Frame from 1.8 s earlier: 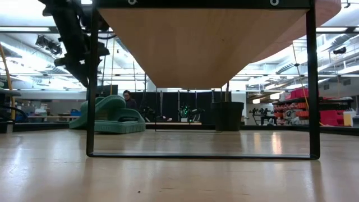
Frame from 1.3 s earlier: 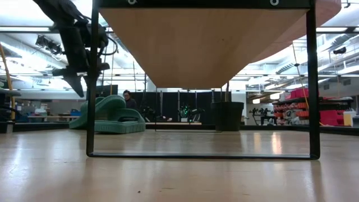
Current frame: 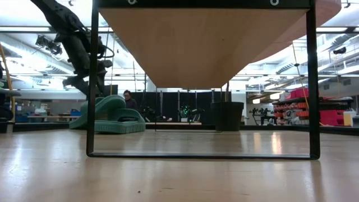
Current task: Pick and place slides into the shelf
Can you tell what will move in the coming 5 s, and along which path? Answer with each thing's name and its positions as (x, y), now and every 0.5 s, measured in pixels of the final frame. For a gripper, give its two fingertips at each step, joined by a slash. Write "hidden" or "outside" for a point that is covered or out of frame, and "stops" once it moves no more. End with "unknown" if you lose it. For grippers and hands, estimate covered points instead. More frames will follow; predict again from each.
green slide sandal: (99, 112) (99, 112) (99, 112) (101, 104) (110, 65) (109, 37) (119, 29) (128, 30) hidden hidden hidden
left gripper: (93, 99)/(103, 97) (94, 104)/(105, 99) (96, 104)/(103, 100) (99, 95)/(103, 93) (108, 55)/(112, 53) (109, 26)/(113, 25) (120, 18)/(124, 16) (139, 20)/(143, 18) (159, 25)/(163, 23) (176, 32)/(180, 30) (190, 37)/(194, 36)

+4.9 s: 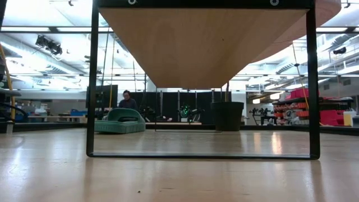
left gripper: (188, 36)/(192, 35) (196, 41)/(200, 39) (203, 45)/(207, 43) (208, 49)/(212, 47) (213, 54)/(217, 52) (219, 59)/(223, 57) (219, 59)/(223, 57) (223, 59)/(228, 58) (217, 59)/(230, 56) (196, 47)/(210, 43) (171, 35)/(185, 32)

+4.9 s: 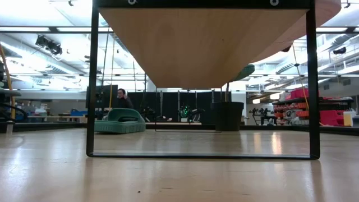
left gripper: (172, 36)/(186, 33) (163, 33)/(177, 29) (161, 33)/(175, 29) (159, 33)/(173, 29) (148, 33)/(163, 30) (124, 43)/(139, 37) (114, 62)/(125, 56) (107, 82)/(114, 76) (109, 96)/(115, 88) (117, 107)/(125, 98) (114, 111)/(121, 104)
right gripper: (255, 57)/(251, 52) (247, 61)/(243, 57) (246, 68)/(242, 64) (246, 71)/(242, 67) (267, 59)/(261, 54) (280, 54)/(274, 49) (283, 55)/(276, 49) stops

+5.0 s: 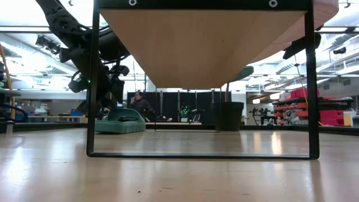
green slide sandal: (118, 122) (117, 122) (118, 121) (119, 116) (118, 97) (120, 62) (134, 35) hidden hidden hidden hidden
left gripper: (114, 111)/(121, 104) (113, 113)/(119, 108) (118, 112)/(123, 107) (124, 107)/(127, 103) (124, 88)/(128, 84) (127, 52)/(131, 48) (143, 22)/(147, 19) (160, 16)/(164, 13) (168, 20)/(172, 16) (176, 23)/(180, 20) (180, 28)/(184, 24)
right gripper: (283, 58)/(277, 51) (283, 58)/(277, 51) (281, 57)/(275, 50) (281, 57)/(275, 50) (281, 57)/(275, 50) (281, 57)/(275, 50) (281, 55)/(276, 49) (284, 48)/(277, 42) (280, 42)/(274, 36) (276, 38)/(271, 32) (274, 37)/(268, 32)

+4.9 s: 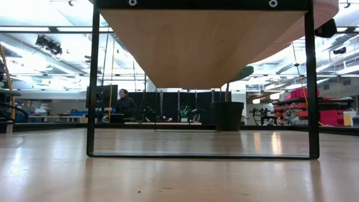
left gripper: (179, 27)/(183, 24) (183, 30)/(187, 27) (186, 34)/(190, 30) (190, 38)/(194, 34) (194, 42)/(198, 38) (197, 44)/(201, 41) (199, 47)/(203, 43) (201, 48)/(205, 45) (203, 49)/(207, 46) stops
right gripper: (275, 38)/(269, 32) (270, 37)/(265, 31) (270, 37)/(265, 31) (270, 37)/(264, 32) (269, 38)/(264, 32) (268, 38)/(263, 32) (265, 41)/(260, 35) (261, 43)/(256, 37) (257, 45)/(251, 39) (257, 45)/(252, 39) (250, 50)/(245, 44)

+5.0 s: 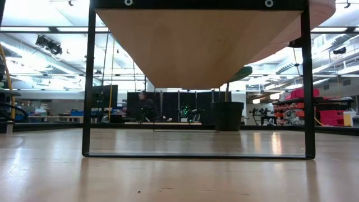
wooden shelf with black metal legs: (195, 68) (196, 69) (197, 69) (198, 70) (198, 70) (198, 69) (199, 69) (197, 67) (192, 64) (192, 63) (188, 61)
pink slide sandal: (264, 25) (264, 25) (265, 26) (266, 26) (266, 26) (267, 26) (268, 25) (271, 23) (271, 20) (271, 20) (270, 17)
left gripper: (204, 50)/(208, 47) (205, 51)/(209, 48) (201, 52)/(211, 47) (189, 49)/(203, 43) (167, 43)/(181, 37) (149, 41)/(162, 35) (139, 40)/(152, 35) (137, 39)/(150, 33) (145, 37)/(159, 31) (158, 37)/(172, 31) (163, 37)/(176, 31)
right gripper: (250, 50)/(245, 44) (250, 50)/(245, 44) (251, 50)/(245, 45) (251, 50)/(245, 45) (251, 51)/(245, 45) (251, 52)/(245, 46) (251, 53)/(246, 47) (250, 55)/(245, 50) (247, 58)/(241, 52) (247, 59)/(241, 53) (246, 62)/(241, 57)

